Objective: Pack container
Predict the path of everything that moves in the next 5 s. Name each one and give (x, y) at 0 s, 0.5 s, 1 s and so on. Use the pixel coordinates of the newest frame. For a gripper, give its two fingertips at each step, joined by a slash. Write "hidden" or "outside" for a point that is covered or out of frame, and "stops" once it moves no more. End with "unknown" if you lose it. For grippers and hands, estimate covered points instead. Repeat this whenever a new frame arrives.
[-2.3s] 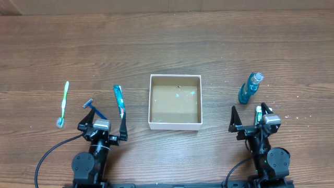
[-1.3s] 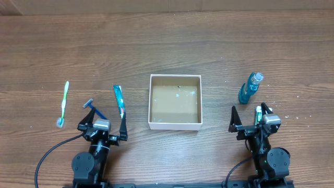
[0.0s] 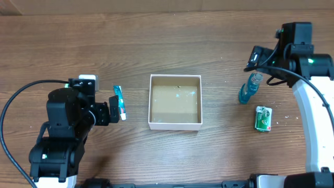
blue mouthwash bottle: (250, 88) (250, 88) (250, 88) (230, 75) (193, 76) (161, 88) stops
green soap packet: (263, 119) (263, 119) (263, 119) (263, 119) hidden hidden hidden (263, 119) (263, 119) (261, 115) (249, 101)
right gripper: (249, 62)/(283, 69) (244, 73)/(271, 81) (245, 81)/(261, 87) (229, 68)/(235, 80) (191, 72)/(197, 81) (153, 90)/(169, 89) (169, 81)/(196, 84) (261, 63)/(288, 80) (258, 103)/(282, 116) (251, 108)/(272, 117) (244, 95)/(258, 101)

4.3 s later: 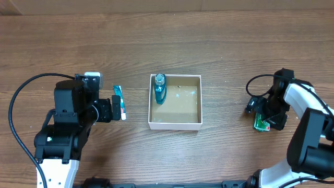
green soap packet: (262, 119) (260, 110) (218, 78) (190, 88) (186, 95) (186, 97) stops
left gripper: (81, 96)/(118, 95) (81, 96)/(118, 95) (81, 96)/(118, 95) (81, 96)/(118, 95) (81, 95)/(118, 95) (81, 95)/(118, 95) (101, 98)/(126, 97) (112, 100)/(128, 98) (126, 100)/(138, 100) (143, 100)/(150, 102) (164, 108)/(168, 112)
right gripper: (249, 111)/(275, 121) (253, 103)/(269, 110) (213, 76)/(227, 79) (183, 88)/(197, 88) (194, 81)/(215, 82) (212, 67)/(244, 70) (251, 75)/(280, 88) (259, 78)/(288, 93) stops

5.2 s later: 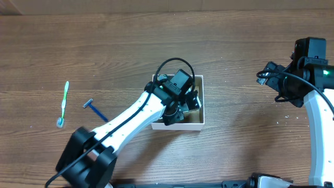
blue razor: (95, 110) (95, 110) (95, 110) (95, 110) (95, 110) hidden hidden (174, 119) stops
left gripper: (174, 114)/(176, 118) (170, 103)/(177, 122) (97, 97)/(129, 98) (87, 109)/(106, 99) (95, 106)/(101, 103) (109, 86)/(115, 85) (175, 115)/(177, 120) (169, 103)/(176, 116) (81, 88)/(111, 89) (56, 96)/(75, 90) (65, 98)/(72, 97)

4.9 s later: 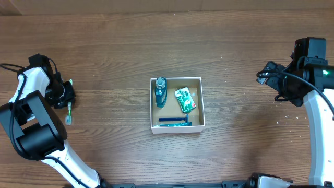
green toothbrush: (69, 102) (99, 91) (156, 88) (176, 114) stops
left gripper: (65, 98)/(73, 97) (93, 93)/(99, 93) (152, 94)/(156, 97) (164, 103)/(171, 107) (132, 88)/(149, 88) (99, 72)/(127, 69) (79, 75)/(115, 71) (79, 119)/(117, 116) (80, 131)/(117, 129) stops
right gripper: (259, 78)/(288, 93) (259, 77)/(288, 92) (259, 77)/(288, 91) (254, 75)/(284, 88) (243, 70)/(274, 80) (231, 65)/(264, 72) (233, 70)/(267, 75) (239, 112)/(271, 120) (240, 124)/(272, 132) (237, 119)/(268, 123) (233, 113)/(263, 111)

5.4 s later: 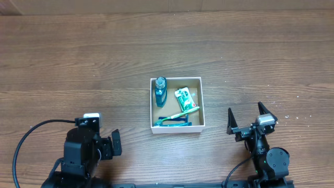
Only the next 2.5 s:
left gripper: (80, 131)/(117, 130) (82, 122)/(115, 120) (82, 112)/(114, 110) stops

